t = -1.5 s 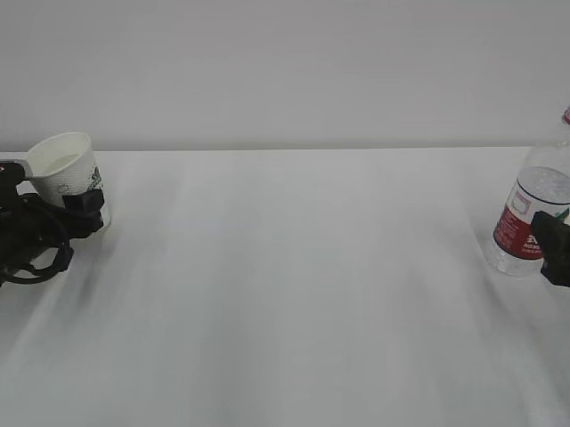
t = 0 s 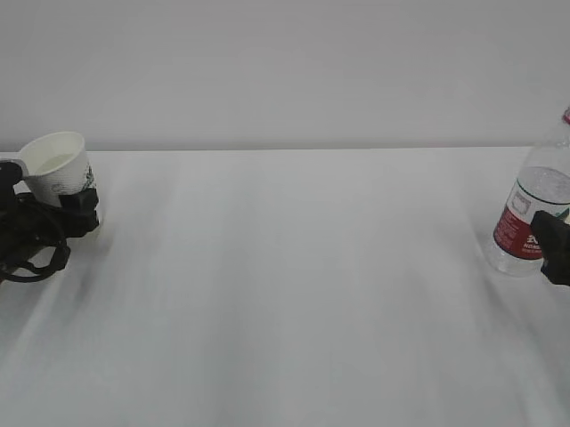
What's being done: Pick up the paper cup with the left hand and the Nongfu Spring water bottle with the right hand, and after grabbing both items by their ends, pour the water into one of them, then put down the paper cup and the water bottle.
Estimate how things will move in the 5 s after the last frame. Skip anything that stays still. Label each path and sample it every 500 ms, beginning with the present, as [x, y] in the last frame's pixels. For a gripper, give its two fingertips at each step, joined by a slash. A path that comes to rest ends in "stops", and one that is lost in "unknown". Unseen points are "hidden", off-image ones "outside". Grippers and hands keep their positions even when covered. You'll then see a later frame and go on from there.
robot's left gripper: [53, 197]/[86, 194] [42, 192]/[89, 187] [41, 192]/[88, 187] [39, 212]/[86, 207] [26, 213]/[76, 207] [12, 229]/[63, 223] [4, 205]/[56, 202] outside/[26, 140] outside outside outside
robot's right gripper: [541, 225]/outside [541, 225]/outside [541, 225]/outside [541, 225]/outside [541, 225]/outside [533, 235]/outside [538, 235]/outside [565, 190]/outside outside outside outside

